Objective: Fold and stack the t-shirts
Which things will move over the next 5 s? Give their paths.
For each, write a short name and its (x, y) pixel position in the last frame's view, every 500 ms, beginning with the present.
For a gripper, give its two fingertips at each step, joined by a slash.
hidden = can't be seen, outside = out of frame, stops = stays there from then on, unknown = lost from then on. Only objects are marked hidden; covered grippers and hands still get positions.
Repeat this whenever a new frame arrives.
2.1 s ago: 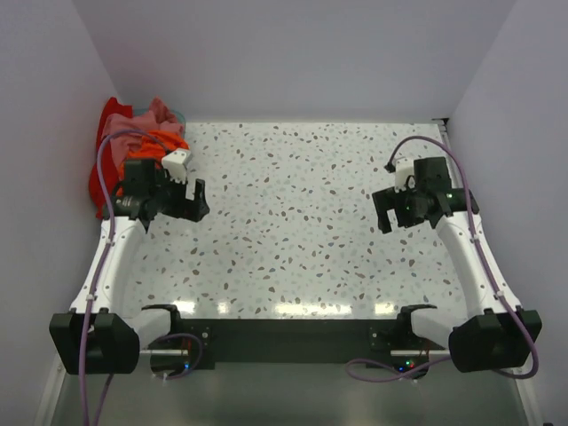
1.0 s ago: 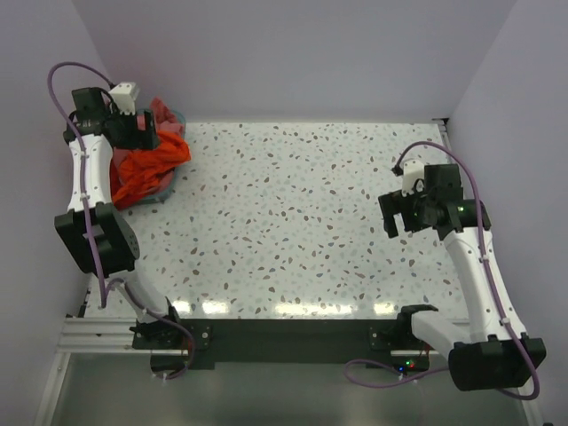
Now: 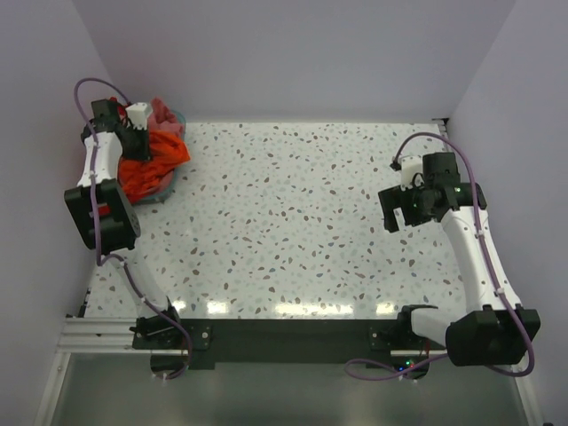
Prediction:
orange t-shirt: (149, 167) (155, 150) (192, 120) (249, 157) (266, 217) (266, 217) (266, 217) (268, 217) (271, 217) (274, 217) (276, 217)
robot's left gripper: (152, 158)/(152, 158) (130, 85)/(130, 85) (151, 8)/(151, 8) (188, 51)/(202, 61) (197, 176)/(213, 184) (223, 216)/(236, 233) (225, 207)/(238, 223) (230, 207)/(238, 217) (235, 218)/(245, 228) (239, 218)/(249, 224) (243, 205)/(249, 209)
robot's right gripper: (386, 226)/(415, 216) (387, 222)/(417, 211) (390, 215)/(420, 204) (386, 215)/(416, 203) (365, 220)/(387, 208) (321, 205)/(333, 199) (299, 202)/(308, 197) (304, 206)/(304, 206) (308, 204)/(308, 204) (312, 202)/(312, 202) (317, 203)/(317, 203)

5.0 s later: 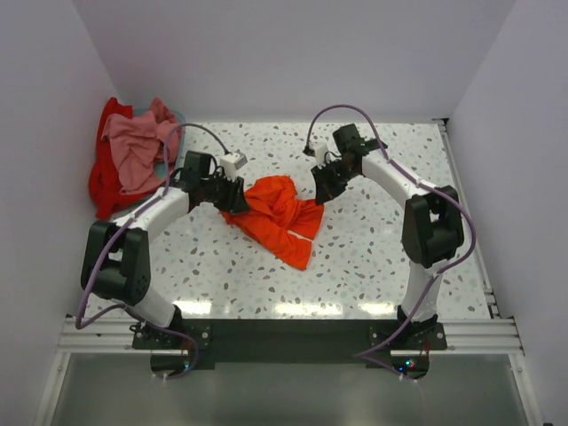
orange t-shirt: (276, 217) (277, 210) (285, 205) (288, 215) (288, 222) (290, 227) (291, 230) (291, 230) (289, 228) (285, 223) (284, 222)
robot's left gripper: (243, 205)/(249, 208) (238, 193)/(238, 193) (216, 169)/(216, 169) (202, 188)/(202, 188) (201, 198)/(201, 198) (197, 192)/(204, 194) (200, 202)/(211, 209) (211, 227)/(220, 240) (220, 225)/(220, 225) (210, 160)/(210, 160) (207, 163)/(207, 163)
robot's right gripper: (317, 203)/(317, 203) (328, 199)/(328, 199) (365, 177)/(365, 177) (379, 204)/(379, 204) (373, 250)/(373, 250) (355, 233)/(363, 222) (357, 255)/(365, 245) (361, 258)/(369, 248) (366, 259)/(366, 259) (371, 215)/(376, 209) (347, 242)/(359, 229)

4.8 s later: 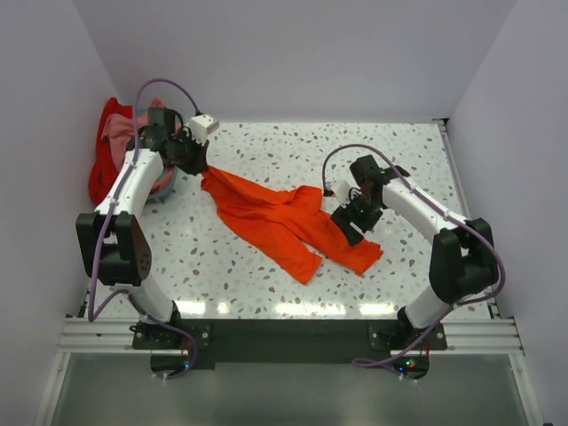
orange t-shirt: (285, 223) (282, 220) (281, 219) (290, 188) (298, 153) (296, 152) (288, 177) (281, 199) stops
robot's left gripper: (208, 168)/(208, 168) (208, 154)/(208, 154) (208, 149)/(208, 149) (200, 116)/(200, 116) (191, 69)/(191, 69) (201, 109)/(201, 109) (201, 135)/(201, 135) (187, 187)/(191, 186) (208, 188)/(223, 196) (212, 188)/(227, 196) (211, 208)/(214, 209)
robot's right gripper: (350, 244)/(362, 230) (331, 215)/(342, 205) (312, 204)/(318, 201) (342, 162)/(342, 162) (387, 94)/(387, 94) (420, 83)/(420, 83) (320, 95)/(320, 94) (322, 163)/(337, 142) (356, 206)/(372, 198) (356, 212)/(363, 210) (376, 193)/(376, 193)

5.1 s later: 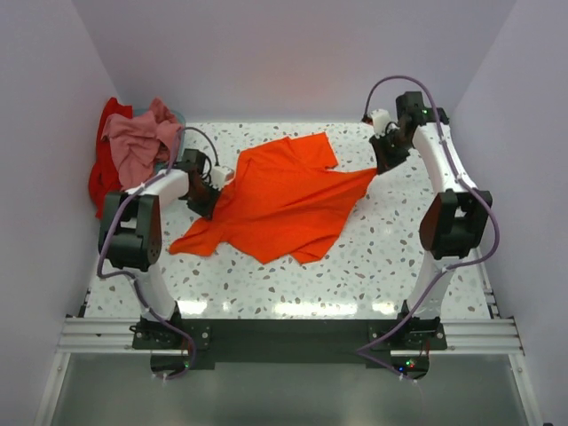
orange t-shirt: (277, 202) (251, 221) (251, 221) (251, 221) (251, 221) (253, 222) (265, 230) (280, 238) stops
robot's left gripper: (209, 218)/(210, 218) (189, 242)/(192, 243) (190, 223)/(200, 228) (192, 224)/(202, 229) (192, 223)/(202, 228) (194, 227)/(195, 228) (197, 213)/(206, 220) (238, 183)/(243, 188) (214, 210)/(217, 213) (244, 178)/(250, 185) (232, 200)/(236, 204)
robot's right gripper: (379, 173)/(379, 173) (293, 219)/(300, 209) (340, 214)/(345, 208) (324, 220)/(328, 215) (320, 219)/(323, 214) (336, 214)/(336, 214) (381, 258)/(381, 258) (400, 266)/(400, 266) (394, 262)/(394, 262) stops

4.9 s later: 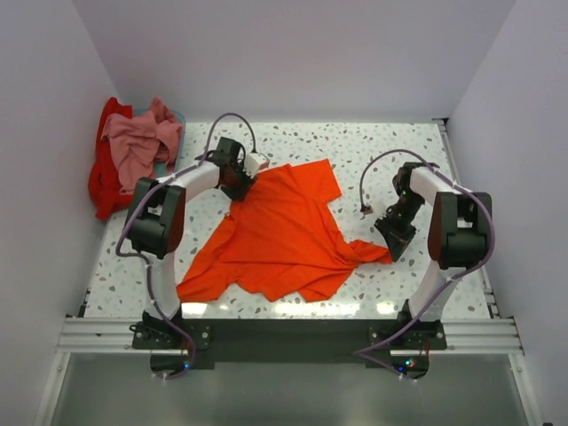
orange t-shirt: (280, 238) (269, 244) (269, 244) (269, 244) (269, 243) (269, 241) (269, 241) (271, 238) (284, 204) (287, 102) (297, 137)
robot's left gripper: (238, 195)/(243, 200) (211, 199)/(221, 209) (248, 167)/(260, 177) (263, 159)/(276, 171) (268, 163)/(268, 164) (263, 162)/(263, 162) (260, 160)/(267, 166) (264, 163)/(264, 163) (223, 119)/(223, 119) (170, 49)/(170, 49) (97, 90)/(97, 90)
robot's right gripper: (394, 260)/(394, 260) (391, 259)/(391, 259) (388, 251)/(388, 251) (388, 252)/(389, 251) (384, 247)/(395, 239) (383, 252)/(390, 246) (385, 244)/(385, 244) (385, 239)/(385, 239) (395, 151)/(395, 151) (446, 64)/(446, 64) (514, 73)/(514, 73)

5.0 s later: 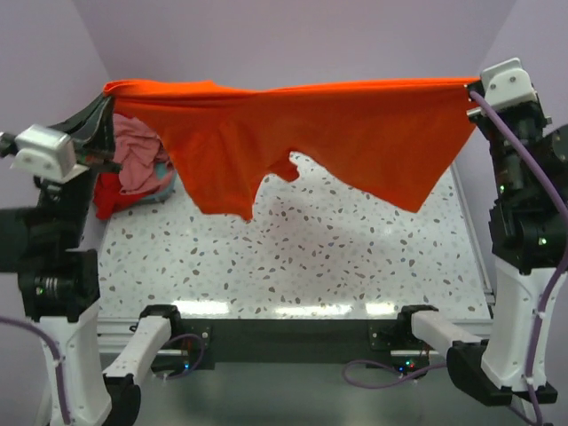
orange t-shirt: (297, 133) (299, 211) (315, 244) (306, 213) (307, 205) (307, 204) (307, 204) (307, 204) (307, 204) (302, 211) (300, 212)
robot's left gripper: (105, 89)/(105, 89) (122, 107)/(122, 107) (203, 171)/(203, 171) (224, 124)/(224, 124) (207, 117)/(226, 123) (220, 201)/(228, 207) (223, 223)/(228, 228) (206, 232)/(209, 235) (231, 226)/(234, 230) (204, 230)/(207, 233) (218, 214)/(225, 225)
robot's right gripper: (509, 73)/(509, 73) (482, 87)/(482, 87) (397, 166)/(397, 166) (387, 143)/(388, 143) (388, 151)/(404, 135) (385, 206)/(396, 195) (391, 241)/(396, 235) (397, 243)/(399, 241) (397, 241)/(399, 239) (403, 251)/(404, 250) (392, 242)/(395, 238)

